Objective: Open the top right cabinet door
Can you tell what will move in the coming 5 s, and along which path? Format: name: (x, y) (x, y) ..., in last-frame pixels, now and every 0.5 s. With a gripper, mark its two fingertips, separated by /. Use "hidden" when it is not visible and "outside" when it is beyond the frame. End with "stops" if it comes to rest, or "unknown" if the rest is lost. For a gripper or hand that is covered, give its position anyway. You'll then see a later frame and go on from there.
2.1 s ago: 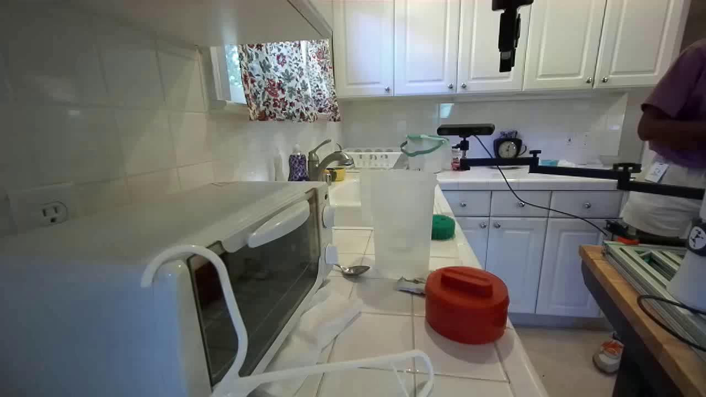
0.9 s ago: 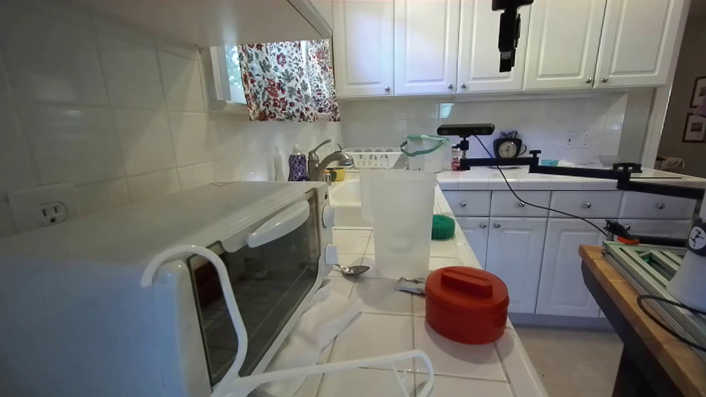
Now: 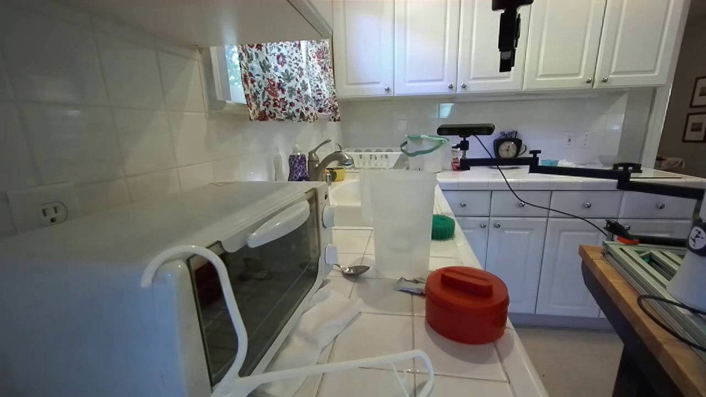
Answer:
black robot gripper: (504, 72)/(511, 66) (504, 72)/(511, 66) (500, 71)/(507, 65) (497, 69)/(503, 64) (493, 68)/(500, 63) (486, 63)/(492, 60) (457, 40)/(464, 37) (432, 14)/(444, 6) (429, 12)/(443, 3) outside outside

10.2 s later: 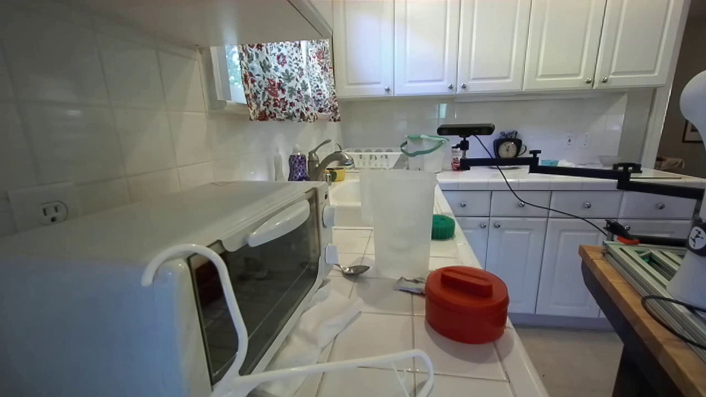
white cabinet door: (319, 13) (319, 13) (319, 13) (319, 13) (319, 13) (320, 13) (324, 14) (327, 14) (337, 14) (356, 13) (379, 12)

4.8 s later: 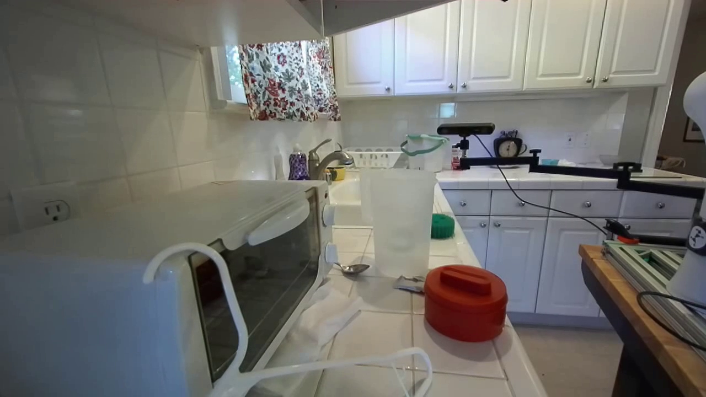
white cabinet door: (373, 12) (389, 12) (405, 13) (418, 15) (416, 17) (411, 19) (415, 16) stops
black robot gripper: (503, 1)/(505, 0) (507, 17)/(510, 18) (511, 25)/(514, 26) (510, 31)/(513, 32) (504, 32)/(507, 31) (496, 37)/(499, 38) (493, 37)/(497, 38) (485, 30)/(488, 31) (487, 25)/(492, 26) (502, 24)/(510, 25) (516, 24)/(529, 23)

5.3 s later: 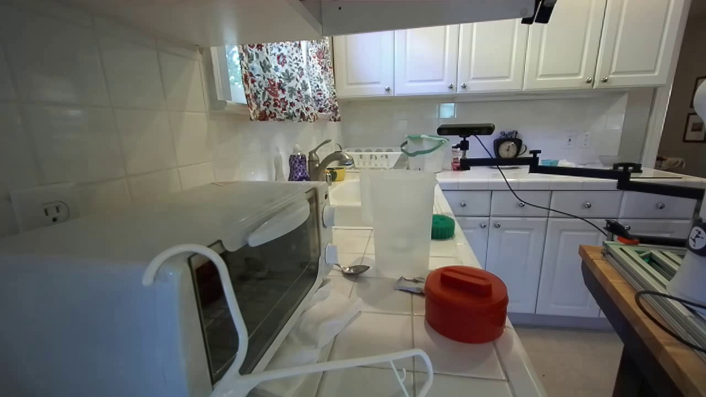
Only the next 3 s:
black robot gripper: (526, 23)/(542, 22) (528, 25)/(549, 22) (526, 20)/(547, 16) (526, 16)/(547, 13) (539, 17)/(561, 16) (567, 14)/(591, 13) (554, 14)/(580, 13)

